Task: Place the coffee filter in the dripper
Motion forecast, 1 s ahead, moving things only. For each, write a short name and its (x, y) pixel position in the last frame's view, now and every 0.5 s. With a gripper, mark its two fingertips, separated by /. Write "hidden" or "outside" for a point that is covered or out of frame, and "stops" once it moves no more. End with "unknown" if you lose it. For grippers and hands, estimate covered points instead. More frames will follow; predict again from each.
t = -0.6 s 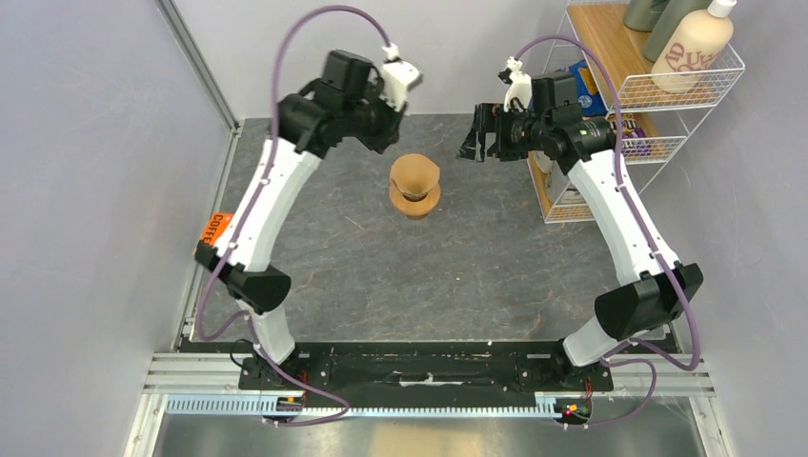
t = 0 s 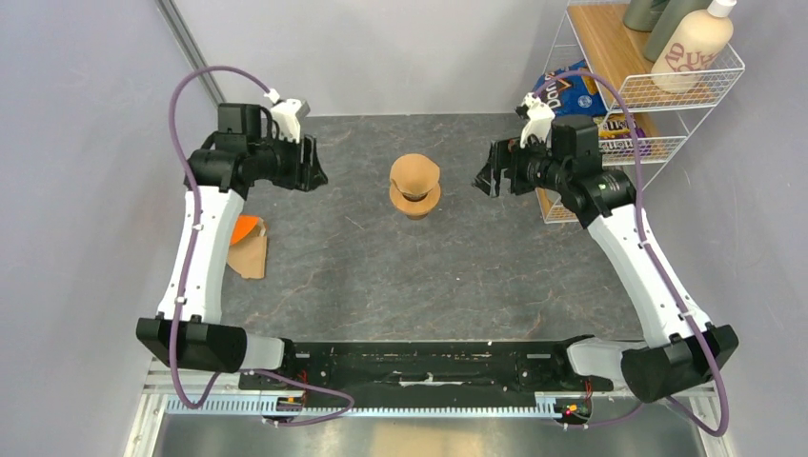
robot's left gripper: (309, 175)/(327, 179) (306, 206)/(335, 211) (297, 196)/(331, 203)
robot's right gripper: (474, 181)/(504, 173) (484, 215)/(515, 207) (486, 211)/(517, 203)

